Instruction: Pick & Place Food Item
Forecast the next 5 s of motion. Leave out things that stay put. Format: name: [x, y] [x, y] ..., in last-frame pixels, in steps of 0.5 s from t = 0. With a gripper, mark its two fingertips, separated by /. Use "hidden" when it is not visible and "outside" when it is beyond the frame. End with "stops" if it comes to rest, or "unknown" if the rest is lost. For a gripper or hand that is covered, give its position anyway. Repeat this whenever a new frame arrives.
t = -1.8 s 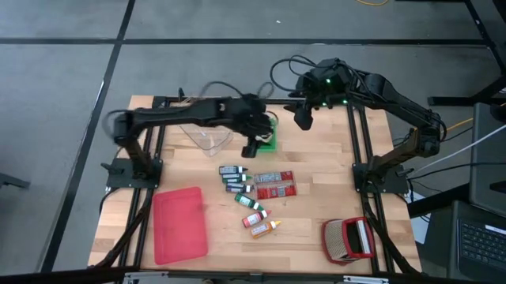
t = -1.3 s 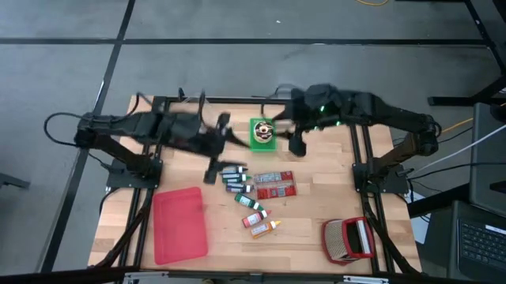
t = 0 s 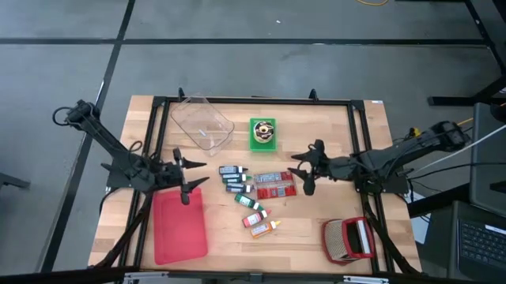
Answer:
green-capped bottle: [248, 202] [248, 202] [248, 202] [249, 203] [250, 205] [250, 204] [248, 209] stops
robot's left gripper: [207, 165]/[210, 178] [222, 172]/[224, 184] [241, 167]/[240, 177] [250, 169]/[247, 176] [258, 175]/[254, 182] [257, 182]/[252, 189] [257, 184]/[252, 189] [259, 187]/[253, 192] [263, 187]/[257, 192] [263, 187]/[263, 188] [269, 188]/[269, 188]
robot's right gripper: [288, 168]/[292, 157] [283, 167]/[287, 155] [277, 169]/[280, 158] [276, 171]/[279, 160] stops

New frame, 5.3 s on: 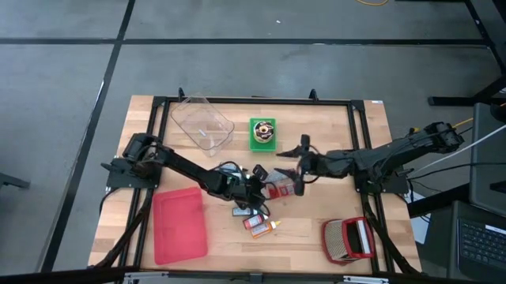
red snack packet: [278, 184] [265, 185] [251, 185] [252, 183] [258, 179] [258, 179] [258, 179] [259, 177] [249, 178] [239, 179] [229, 180]
robot's left gripper: [265, 184]/[265, 184] [260, 179]/[260, 179] [248, 173]/[248, 173] [240, 183]/[240, 185] [245, 189]/[239, 197] [246, 185]/[240, 194] [244, 183]/[239, 193] [247, 179]/[244, 188] [248, 177]/[248, 178] [249, 176]/[249, 176] [236, 164]/[236, 164]
robot's right gripper: [275, 168]/[277, 155] [310, 165]/[309, 150] [321, 161]/[320, 146] [321, 164]/[319, 150] stops

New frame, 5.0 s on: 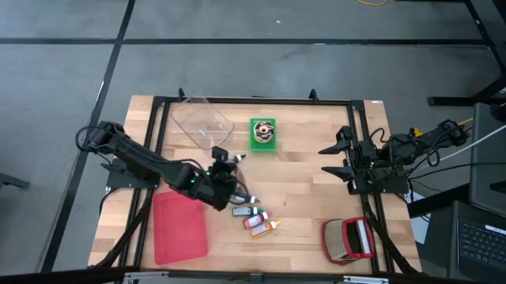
red snack packet: [229, 180] [224, 184] [219, 194] [217, 198] [217, 198] [217, 198] [217, 198] [217, 198] [217, 198] [217, 195] [216, 192]
robot's left gripper: [236, 164]/[236, 164] [227, 167]/[227, 167] [215, 169]/[215, 169] [203, 175]/[203, 175] [206, 185]/[206, 186] [228, 195]/[230, 206] [234, 206]/[235, 217] [231, 219]/[235, 231] [217, 218]/[221, 229] [216, 215]/[219, 226] [212, 204]/[214, 214]
robot's right gripper: [321, 168]/[319, 153] [321, 168]/[319, 153] [321, 168]/[319, 153] [321, 168]/[318, 154] [322, 167]/[319, 153] [322, 168]/[318, 154] [322, 177]/[317, 162] [324, 183]/[318, 168] [325, 184]/[318, 169] [322, 179]/[317, 164] [319, 180]/[314, 166]

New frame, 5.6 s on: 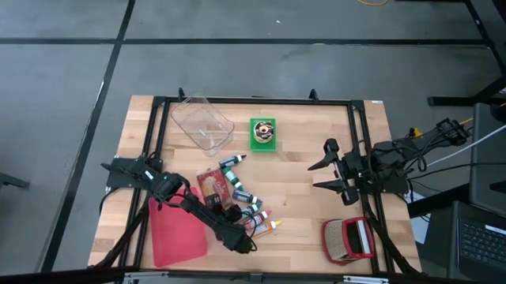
red snack packet: [214, 189] [215, 187] [221, 187] [228, 186] [234, 184] [230, 180] [226, 182] [225, 185] stops
black-capped bottle: [232, 162] [232, 162] [232, 160] [231, 158] [231, 158] [230, 156] [228, 154] stops
green-capped bottle: [232, 178] [233, 178] [236, 174] [238, 172] [239, 171] [241, 168] stops
purple bottle: [247, 197] [247, 197] [251, 193] stops
robot's left gripper: [212, 207]/[212, 207] [217, 205]/[217, 205] [227, 203]/[227, 203] [234, 192]/[234, 192] [237, 184]/[237, 184] [230, 185]/[230, 185] [230, 198]/[230, 198] [227, 204]/[227, 204] [230, 204]/[231, 214] [228, 203]/[231, 215] [225, 199]/[227, 211]

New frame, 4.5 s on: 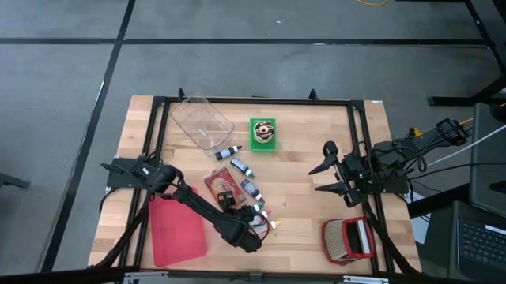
red snack packet: [225, 188] [225, 187] [224, 184] [225, 182] [231, 186] [231, 199] [229, 205] [219, 208] [197, 223] [177, 238] hidden
pink plastic tray: [178, 226] [178, 226] [178, 226] [178, 226] [178, 226] [178, 226] [178, 226] [178, 226] [178, 226] [173, 230] [166, 236]
robot's left gripper: [228, 203]/[231, 215] [225, 199]/[227, 211] [224, 199]/[224, 202] [222, 198]/[222, 198] [231, 199]/[231, 199] [229, 202]/[229, 202] [228, 199]/[228, 199] [217, 202]/[217, 202] [191, 219]/[191, 219] [160, 232]/[160, 232] [162, 220]/[162, 220]

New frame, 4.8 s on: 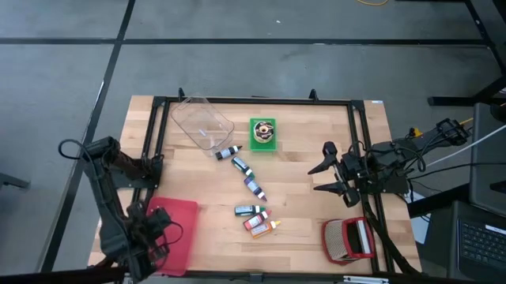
robot's left gripper: [159, 224]/[159, 225] [166, 208]/[166, 208] [178, 200]/[183, 206] [203, 178]/[212, 191] [239, 167]/[244, 178] [268, 168]/[270, 178] [252, 169]/[252, 178] [249, 163]/[246, 171] [248, 166]/[245, 173] [251, 171]/[247, 178] [252, 171]/[248, 177]
robot's right gripper: [314, 188]/[308, 174] [309, 190]/[304, 176] [308, 191]/[304, 177] [307, 187]/[303, 173] [298, 163]/[301, 149] [288, 160]/[292, 148] [284, 153]/[289, 143] [281, 148]/[287, 138] stops

